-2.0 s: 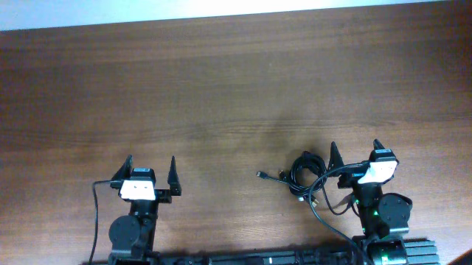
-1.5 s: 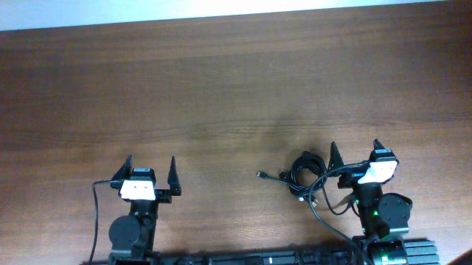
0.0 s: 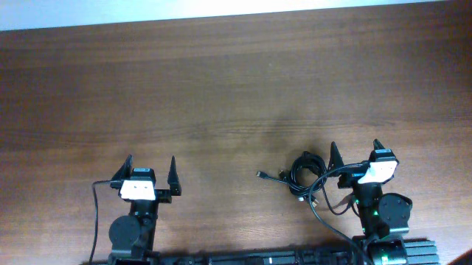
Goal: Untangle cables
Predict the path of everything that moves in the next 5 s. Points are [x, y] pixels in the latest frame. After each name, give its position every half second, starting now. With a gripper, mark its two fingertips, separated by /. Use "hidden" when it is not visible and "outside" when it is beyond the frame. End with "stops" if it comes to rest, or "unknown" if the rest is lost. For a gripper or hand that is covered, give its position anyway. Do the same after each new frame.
tangled black cable bundle: [307, 180] [307, 180] [307, 180] [307, 180] [307, 180] [307, 180] [307, 180] [307, 180] [303, 180] [293, 155] [281, 111]
robot's right gripper: [334, 143]/[372, 141] [334, 143]/[372, 141] [334, 143]/[372, 141] [326, 146]/[361, 141] [334, 152]/[371, 152] [325, 143]/[361, 149] [309, 165]/[343, 169] [300, 169]/[333, 170] [295, 172]/[323, 172] [306, 178]/[307, 178] [293, 106]/[293, 106]

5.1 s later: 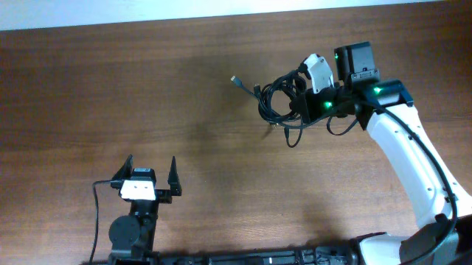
tangled black cable bundle: [279, 102] [263, 111] [246, 120] [244, 118] [243, 119] [243, 120] [242, 122] [241, 123] [243, 121] [241, 120] [239, 122]
robot's left gripper: [133, 156]/[173, 157] [133, 156]/[173, 157] [167, 153]/[200, 168] [172, 136]/[204, 148] [204, 116]/[235, 132] [203, 98]/[236, 122] [219, 103]/[237, 118] [226, 107]/[239, 118] [234, 108]/[237, 110] [241, 95]/[243, 97] [219, 52]/[219, 52]
robot's right gripper: [293, 105]/[293, 105] [265, 121]/[265, 121] [262, 119]/[262, 119] [259, 120]/[259, 120] stops

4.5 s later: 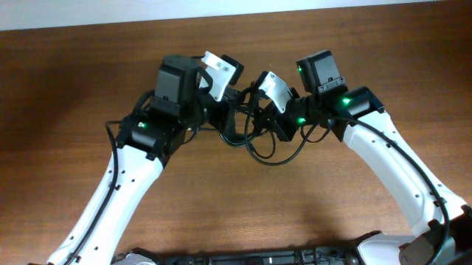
robot's left gripper: [241, 95]/[243, 97] [219, 52]/[219, 52] [195, 75]/[230, 89] [205, 91]/[231, 103] [226, 98]/[231, 100] [232, 98]/[232, 98] [241, 61]/[241, 61] [209, 83]/[237, 99] [213, 86]/[231, 99] [213, 95]/[227, 105] [218, 115]/[218, 115]
robot's right gripper: [256, 121]/[256, 121] [256, 122]/[256, 121] [257, 124]/[258, 124] [253, 123]/[254, 123] [253, 123]/[253, 123] [253, 122]/[253, 122] [252, 122]/[252, 122] [252, 123]/[252, 123] [251, 123]/[252, 123] [247, 118]/[247, 117] [242, 112]/[242, 112]

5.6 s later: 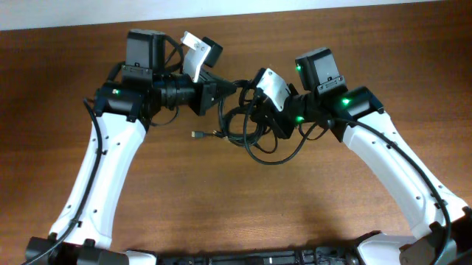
tangled black cable bundle: [242, 120] [239, 139] [229, 135] [247, 124] [264, 113] [280, 114] [287, 116] [291, 116] [291, 111] [289, 113] [286, 111]
robot's left gripper: [234, 87]/[234, 87] [199, 91]/[225, 106] [227, 120]/[229, 122] [223, 108]/[224, 108] [260, 95]/[260, 95] [283, 105]/[283, 105] [298, 113]/[299, 113] [296, 111]/[296, 112] [291, 108]/[291, 109] [287, 108]/[287, 109] [282, 104]/[282, 104]
robot's right gripper: [255, 117]/[255, 117] [250, 125]/[250, 125] [239, 118]/[239, 118] [268, 111]/[287, 105] [285, 110]/[313, 99] [294, 101]/[328, 93] [304, 99]/[342, 91] [321, 102]/[363, 98] [335, 82]/[380, 81] [358, 84]/[406, 88] [311, 111]/[350, 106]

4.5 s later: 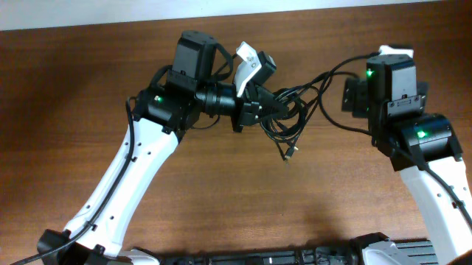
tangled black cable bundle: [289, 113] [286, 111] [274, 107] [273, 109] [270, 110] [271, 107] [276, 101] [277, 130] [289, 131] [296, 128] [295, 122]
robot's left gripper: [287, 108]/[287, 109] [282, 104]/[282, 104] [273, 98]/[273, 98] [270, 100]/[270, 101] [268, 101]/[269, 102] [269, 100]/[269, 101] [272, 90]/[272, 90] [274, 126]/[274, 127] [286, 105]/[285, 145] [250, 89]/[276, 118] [263, 103]/[263, 103]
robot's right gripper: [358, 84]/[406, 88] [311, 111]/[350, 106] [302, 115]/[338, 106] [301, 114]/[337, 104] [304, 113]/[341, 103] [309, 111]/[347, 102] [299, 112]/[334, 100] [288, 135]/[309, 101] [297, 121]/[297, 121] [307, 114]/[307, 114] [302, 110]/[302, 110]

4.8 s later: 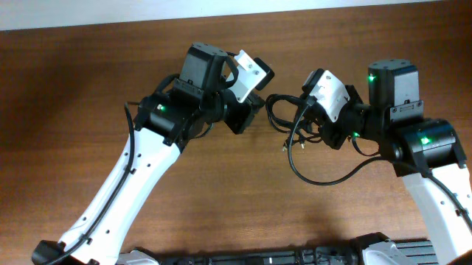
tangled black cable bundle: [296, 119] [293, 127] [292, 142] [292, 136] [291, 130] [283, 131] [253, 137] [258, 150] [255, 146] [245, 122] [250, 112]
robot's left gripper: [263, 103]/[264, 104] [266, 105]/[266, 105] [267, 97]/[280, 130] [267, 94]/[285, 133] [269, 99]/[293, 124] [274, 110]/[274, 110] [261, 104]/[261, 104] [275, 105]/[275, 105] [277, 113]/[277, 113] [256, 76]/[256, 76] [266, 68]/[266, 68]
robot's right gripper: [302, 110]/[303, 110] [302, 110]/[302, 110] [293, 113]/[294, 112] [287, 106]/[287, 106] [285, 100]/[286, 96] [283, 100]/[286, 92] [284, 115]/[297, 87] [297, 106]/[318, 81] [315, 92]/[347, 76] [287, 122]/[316, 98] [282, 123]/[308, 101]

